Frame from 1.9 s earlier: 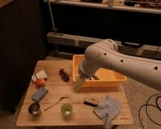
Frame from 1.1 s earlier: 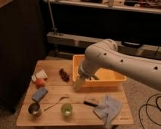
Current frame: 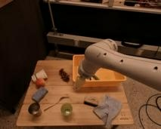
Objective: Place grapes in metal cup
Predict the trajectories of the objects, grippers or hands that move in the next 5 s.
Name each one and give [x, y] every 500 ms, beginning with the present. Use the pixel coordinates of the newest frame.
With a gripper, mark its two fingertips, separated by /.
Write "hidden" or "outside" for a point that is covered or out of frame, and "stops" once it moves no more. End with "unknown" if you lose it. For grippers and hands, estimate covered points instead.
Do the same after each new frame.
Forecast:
bunch of dark red grapes: [64, 75] [64, 75] [64, 75] [64, 75] [64, 75] [64, 75] [64, 75] [64, 76] [64, 78] [62, 80] [62, 76]
robot's right gripper: [75, 87]/[80, 67] [75, 79]/[79, 61] [68, 67]/[72, 51] [57, 68]/[61, 54] [56, 75]/[61, 62] [53, 80]/[57, 68] [54, 81]/[60, 70] [57, 83]/[63, 71] [59, 83]/[63, 75] [60, 79]/[60, 78] [59, 72]/[59, 71]

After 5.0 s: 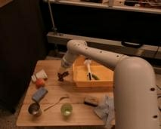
bunch of dark red grapes: [62, 76] [59, 75] [48, 80] [41, 85] [38, 89] [37, 91] [36, 92] [27, 98] [28, 101] [30, 105] [31, 107]
robot's right gripper: [59, 72]/[59, 71] [56, 69]/[56, 68] [49, 73]/[49, 72] [38, 80]/[38, 79] [35, 85]/[34, 84] [35, 86]/[34, 84] [35, 86]/[34, 84] [23, 93]/[23, 91] [25, 97]/[24, 96] [24, 101]/[23, 99] [26, 102]/[26, 101]

